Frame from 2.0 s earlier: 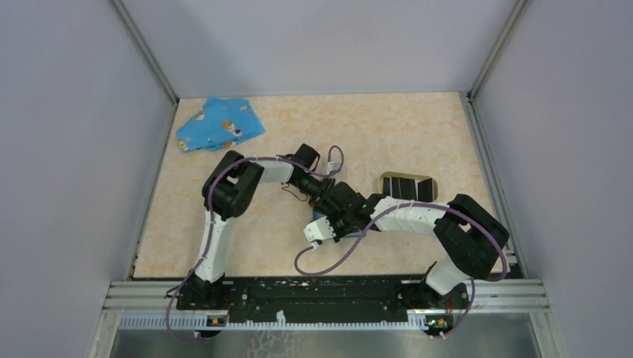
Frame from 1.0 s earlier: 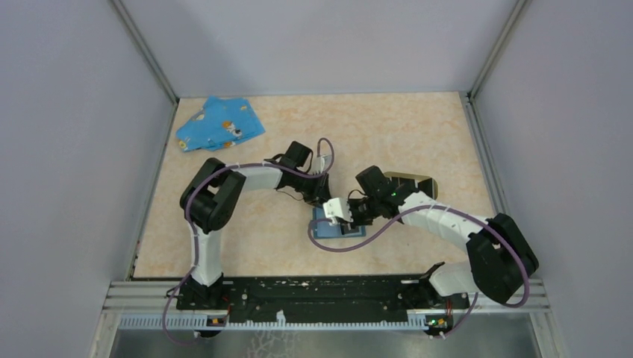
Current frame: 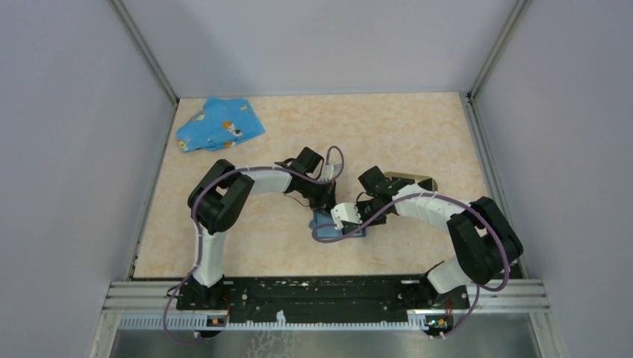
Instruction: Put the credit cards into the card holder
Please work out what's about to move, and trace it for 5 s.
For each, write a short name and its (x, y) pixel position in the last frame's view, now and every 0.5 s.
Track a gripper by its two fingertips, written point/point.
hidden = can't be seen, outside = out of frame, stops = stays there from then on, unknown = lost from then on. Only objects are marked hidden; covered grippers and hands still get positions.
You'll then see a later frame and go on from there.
robot's left gripper: (339, 219)/(339, 219) (342, 218)/(342, 218) (325, 209)/(327, 210) (293, 211)/(311, 220) (303, 216)/(313, 233) (303, 228)/(306, 246) (309, 220)/(311, 239) (313, 223)/(313, 242) (319, 222)/(318, 235) (322, 226)/(322, 230) (319, 231)/(319, 231)
robot's right gripper: (366, 221)/(366, 221) (367, 221)/(367, 221) (360, 207)/(360, 201) (354, 226)/(354, 208) (356, 232)/(355, 215) (358, 231)/(357, 214) (359, 230)/(358, 212) (359, 230)/(358, 212) (359, 230)/(358, 212) (359, 230)/(358, 212) (360, 225)/(361, 207)

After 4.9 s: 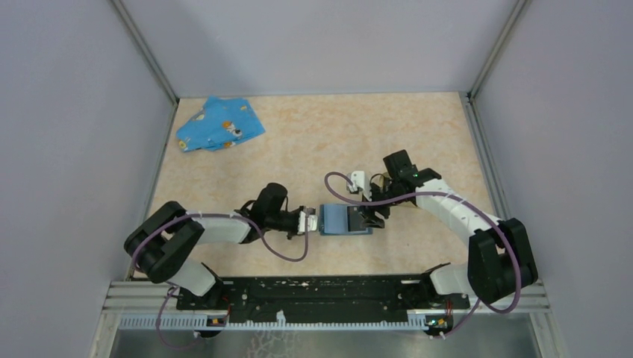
robot's left gripper: (319, 230)/(319, 230) (313, 225)/(313, 225) (315, 218)/(319, 235) (323, 208)/(321, 226) (321, 214)/(318, 230) (323, 219)/(322, 224) (318, 225)/(318, 225) (318, 223)/(318, 223) (348, 209)/(348, 209) (359, 207)/(363, 218) (352, 189)/(356, 202)
robot's right gripper: (360, 225)/(361, 207) (360, 224)/(361, 206) (362, 222)/(364, 205) (363, 221)/(366, 204) (364, 221)/(367, 204) (364, 221)/(367, 204) (368, 218)/(373, 204) (358, 218)/(365, 212) (357, 206)/(363, 204) (366, 192)/(373, 189) (358, 195)/(359, 191)

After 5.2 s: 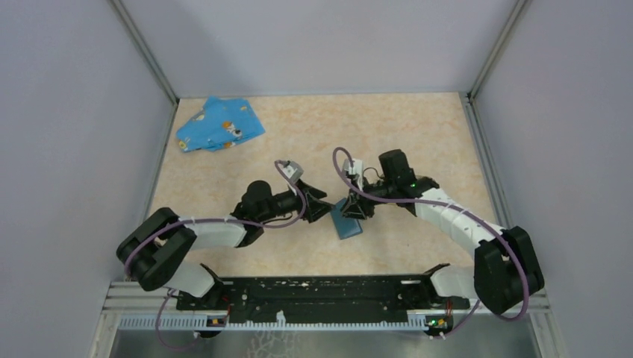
blue card holder: (346, 221) (351, 220) (352, 219) (352, 219) (353, 219) (345, 205) (333, 201) (337, 218) stops
robot's left gripper: (327, 194)/(335, 205) (313, 224)/(325, 226) (333, 219)/(341, 217) (344, 220)/(348, 217) (344, 220)/(344, 220) (338, 210)/(338, 210) (331, 204)/(331, 204) (335, 216)/(336, 230) (337, 225)/(348, 252) (309, 231)/(317, 235) (326, 225)/(329, 225)
robot's right gripper: (340, 214)/(341, 210) (353, 215)/(354, 212) (354, 214)/(355, 212) (353, 214)/(354, 212) (353, 213)/(354, 211) (369, 185)/(373, 180) (381, 176)/(387, 170) (380, 177)/(386, 172) (362, 200)/(366, 192) (348, 216)/(345, 201) (344, 223)/(343, 221)

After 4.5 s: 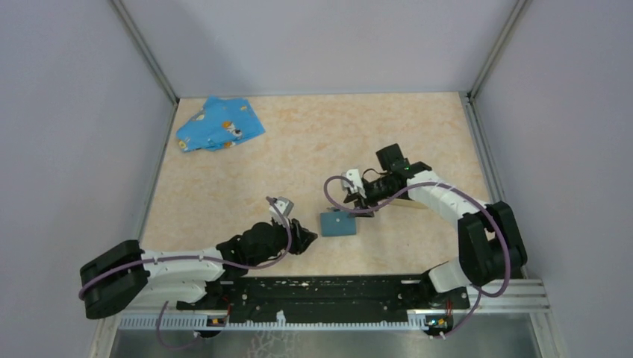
robot's left gripper: (309, 230)/(317, 234) (326, 224)/(328, 225) (326, 221)/(326, 221) (328, 221)/(328, 221) (328, 221)/(328, 221) (327, 222)/(327, 222) (338, 219)/(338, 219) stops
robot's right gripper: (347, 216)/(344, 203) (344, 223)/(343, 221) (341, 217)/(339, 211) (333, 209)/(331, 202) (331, 208)/(331, 206) (335, 207)/(335, 207) (340, 214)/(340, 214) (344, 213)/(344, 213) (354, 224)/(354, 223) (349, 214)/(351, 201) (346, 219)/(350, 208)

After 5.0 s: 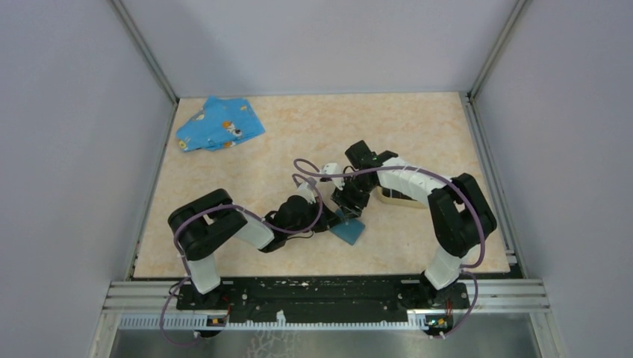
robot's right gripper: (346, 219)/(350, 208) (344, 216)/(348, 208) (345, 213)/(346, 211) (344, 214)/(346, 211) (344, 212)/(344, 211) (349, 209)/(349, 209) (350, 218)/(350, 218) (346, 221)/(346, 221) stops

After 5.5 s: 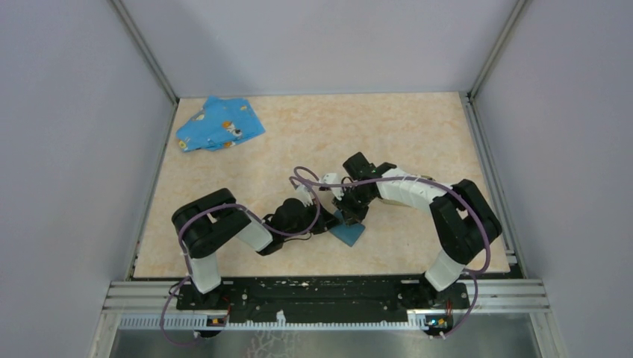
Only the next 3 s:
robot's left gripper: (342, 221)/(342, 221) (342, 221)/(342, 221) (324, 198)/(335, 200) (286, 174)/(306, 187) (275, 179)/(294, 194) (281, 198)/(300, 210) (282, 193)/(299, 207)
robot's right gripper: (346, 225)/(346, 225) (344, 229)/(345, 228) (357, 204)/(365, 182) (382, 147)/(408, 125) (384, 141)/(413, 125) (379, 163)/(405, 144) (379, 152)/(407, 137)

